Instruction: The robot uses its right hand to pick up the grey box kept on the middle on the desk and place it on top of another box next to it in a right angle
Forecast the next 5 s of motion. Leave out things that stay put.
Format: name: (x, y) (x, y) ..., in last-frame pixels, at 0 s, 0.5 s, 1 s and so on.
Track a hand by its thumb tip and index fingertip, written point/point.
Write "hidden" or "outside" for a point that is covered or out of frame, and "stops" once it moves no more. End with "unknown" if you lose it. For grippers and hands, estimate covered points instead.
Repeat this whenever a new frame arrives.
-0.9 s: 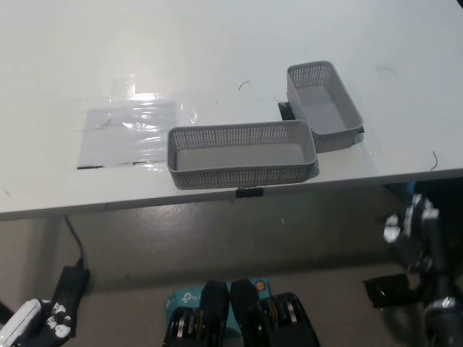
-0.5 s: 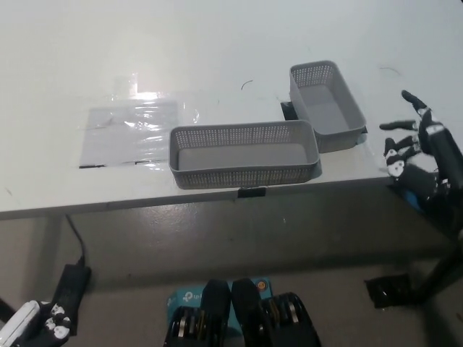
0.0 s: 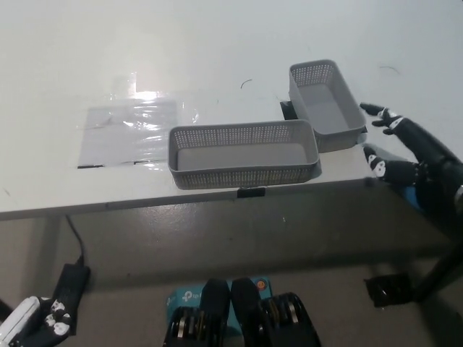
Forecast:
short grey perforated box: (326, 106) (326, 106) (326, 106) (330, 105) (324, 103) (342, 96) (344, 94) (352, 68) (349, 46) (286, 68) (282, 100)
left robot hand: (56, 302)/(48, 299) (57, 306)/(48, 303) (56, 309)/(47, 305) (56, 307)/(48, 303) (56, 303)/(47, 299) (54, 304)/(46, 301) (54, 308)/(45, 304) (48, 308)/(41, 304) (43, 306)/(37, 303) (43, 304)/(37, 301) (44, 300)/(39, 297)
right robot hand: (366, 147)/(361, 106) (351, 144)/(341, 102) (339, 115)/(326, 69) (331, 155)/(315, 121) (331, 152)/(313, 121) (327, 141)/(319, 126) (328, 140)/(320, 127) (337, 120)/(329, 99) (333, 102)/(326, 76) (276, 126)/(266, 98) (268, 145)/(256, 122)

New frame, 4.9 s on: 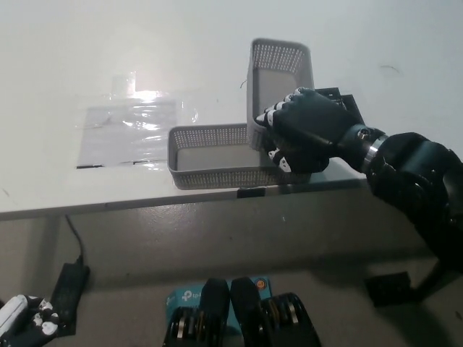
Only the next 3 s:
short grey perforated box: (281, 98) (287, 111) (282, 122) (261, 121) (244, 120) stops
left robot hand: (44, 301)/(38, 299) (46, 293)/(40, 290) (46, 288)/(41, 285) (47, 288)/(41, 285) (47, 290)/(41, 286) (48, 296)/(41, 293) (50, 297)/(43, 293)
right robot hand: (268, 144)/(255, 120) (270, 148)/(259, 131) (265, 156)/(255, 139) (264, 169)/(237, 139) (264, 178)/(221, 137) (263, 173)/(216, 127) (307, 158)/(268, 91)

